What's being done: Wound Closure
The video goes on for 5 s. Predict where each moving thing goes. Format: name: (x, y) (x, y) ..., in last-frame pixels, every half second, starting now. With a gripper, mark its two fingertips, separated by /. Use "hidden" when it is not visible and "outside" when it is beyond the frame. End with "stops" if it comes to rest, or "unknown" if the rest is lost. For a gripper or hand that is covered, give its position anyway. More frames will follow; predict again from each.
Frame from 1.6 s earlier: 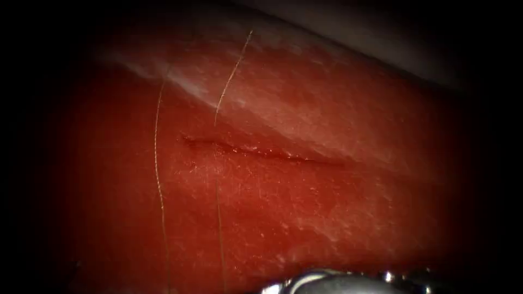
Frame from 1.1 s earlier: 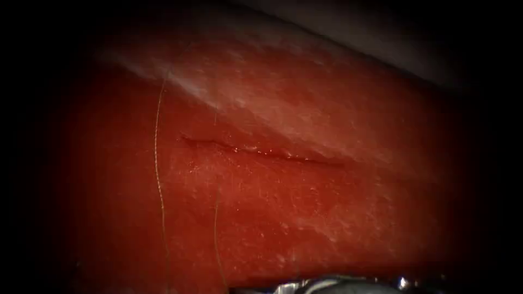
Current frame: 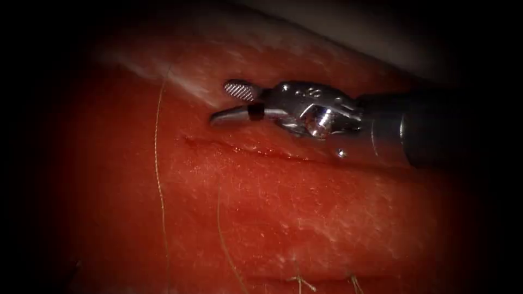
yellow suture thread: (219, 196) (228, 199) (237, 202) (243, 203) (246, 195) (248, 183) stops
curved suture needle: hidden hidden hidden hidden hidden hidden (89, 105) (87, 134) (86, 145) stops
right gripper: (225, 85)/(210, 120) (219, 77)/(210, 101) (214, 69)/(209, 81) (211, 62)/(209, 68) (215, 48)/(207, 65) (240, 30)/(223, 65) (267, 34)/(252, 68) (269, 40)/(255, 77) (283, 46)/(270, 84) (306, 51)/(291, 89) (329, 56)/(313, 95)

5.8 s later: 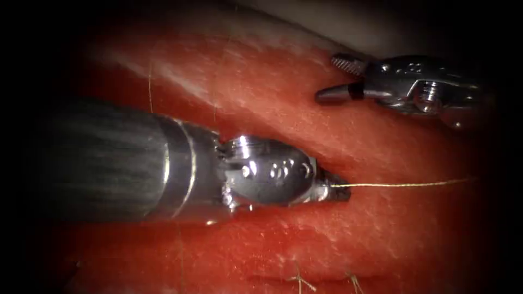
yellow suture thread: (249, 167) (249, 147) (249, 127) (252, 118) (253, 118) (255, 122) (258, 127) (260, 129) (254, 118) (249, 102) (240, 107)
left gripper: (350, 189)/(350, 196) (298, 151)/(297, 159) (246, 113)/(245, 121) (226, 98)/(225, 107) (229, 76)/(231, 103) (245, 71)/(244, 124) (269, 89)/(262, 160) (287, 106)/(281, 165) (249, 92)/(246, 124) (219, 73)/(218, 81) (185, 51)/(185, 58)
right gripper: (332, 59)/(315, 97) (280, 84)/(268, 127) (228, 109)/(221, 157) (186, 121)/(178, 153) (171, 126)/(166, 138) (163, 126)/(162, 132) (154, 123)/(152, 130) (158, 128)/(157, 135) (174, 135)/(172, 142) (190, 146)/(188, 152) (223, 149)/(222, 180)

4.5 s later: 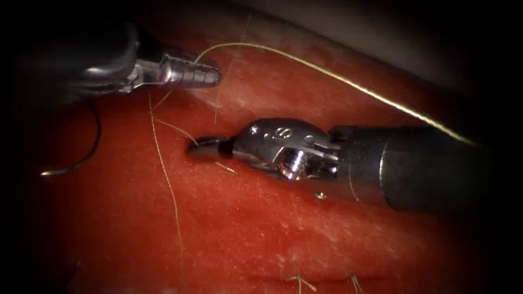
yellow suture thread: (249, 102) (240, 107) (236, 115) (248, 152) (225, 182) (245, 175) (251, 174) (252, 171) (254, 160) (256, 148) (257, 141)
left gripper: (219, 73)/(218, 81) (185, 51)/(185, 58) (159, 40)/(159, 47) (158, 83)/(157, 92) (158, 133)/(155, 141) (183, 133)/(180, 139) (206, 147)/(203, 153) (208, 138)/(205, 145) (205, 114)/(202, 121) (207, 97)/(204, 103) (208, 85)/(205, 91)
right gripper: (190, 146)/(188, 152) (223, 149)/(222, 180) (254, 146)/(253, 196) (286, 104)/(284, 153) (274, 84)/(272, 90) (226, 110)/(224, 116) (195, 113)/(193, 118) (188, 104)/(184, 128) (187, 108)/(182, 145) (183, 119)/(179, 155) (179, 126)/(178, 161)

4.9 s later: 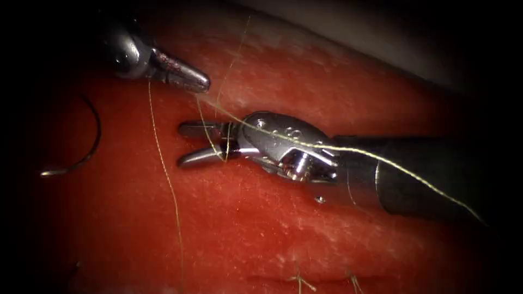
yellow suture thread: (257, 139) (257, 148) (257, 157) (257, 163) (254, 169) (253, 171) (253, 174) (253, 176) (252, 172) (255, 157) (261, 135)
left gripper: (209, 82)/(206, 89) (203, 96)/(200, 101) (197, 110)/(194, 114) (198, 118)/(195, 124) (201, 131)/(198, 137) (210, 123)/(207, 129) (216, 134)/(213, 141) (220, 144)/(217, 151) (223, 140)/(220, 147) (215, 111)/(213, 117) (199, 65)/(198, 72)
right gripper: (179, 127)/(177, 163) (178, 122)/(179, 152) (182, 113)/(184, 139) (194, 99)/(194, 125) (211, 92)/(207, 114) (205, 84)/(199, 114) (214, 81)/(203, 112) (227, 85)/(211, 111) (221, 80)/(204, 104) (213, 82)/(201, 99) (208, 95)/(205, 100)

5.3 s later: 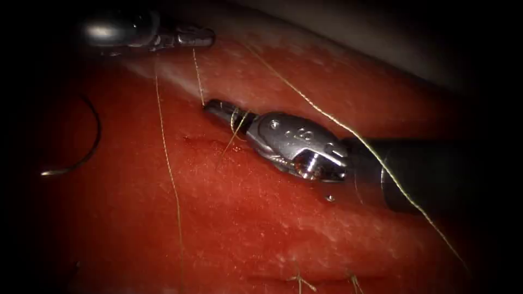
yellow suture thread: (261, 123) (261, 118) (257, 131) (257, 137) (257, 148) (257, 151) (257, 151) (257, 154) (246, 141) (243, 132) (257, 135)
left gripper: (214, 35)/(213, 42) outside outside outside outside outside outside outside outside outside (162, 63)/(162, 72)
right gripper: (208, 102)/(204, 107) (203, 133)/(200, 140) (205, 162)/(202, 168) (201, 179)/(198, 185) (195, 198)/(192, 205) (194, 210)/(191, 217) (205, 213)/(201, 219) (215, 222)/(212, 228) (222, 214)/(210, 245) (232, 191)/(213, 241) (245, 153)/(230, 203)

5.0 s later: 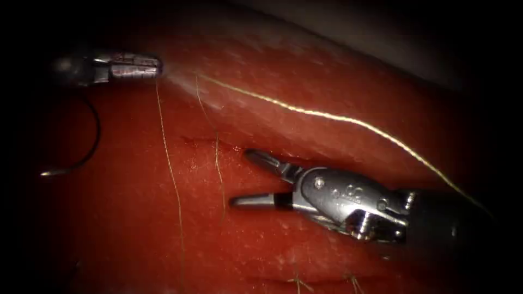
yellow suture thread: (257, 135) (243, 185) (219, 201) (231, 201) (244, 183) (254, 158) (256, 140) (252, 124) (249, 118) (249, 127) (249, 131)
curved suture needle: (86, 145) (86, 145) (86, 145) (86, 145) (86, 145) (86, 145) (86, 145) (85, 153) (84, 173) (81, 198) (87, 209)
left gripper: (162, 63)/(162, 72) (168, 134)/(167, 142) (201, 185)/(198, 194) (205, 178)/(202, 187) (188, 158)/(186, 165) (177, 126)/(176, 133) (181, 99)/(180, 106) (184, 82)/(184, 90) (183, 84)/(184, 91) (187, 113)/(187, 120) (188, 123)/(188, 130)
right gripper: (245, 153)/(230, 203) (189, 137)/(188, 143) (176, 106)/(174, 111) (164, 102)/(162, 108) (166, 95)/(164, 103) (172, 111)/(170, 120) (189, 137)/(188, 145) (218, 160)/(221, 168) (228, 152)/(230, 159) (209, 104)/(209, 111) (203, 78)/(203, 84)

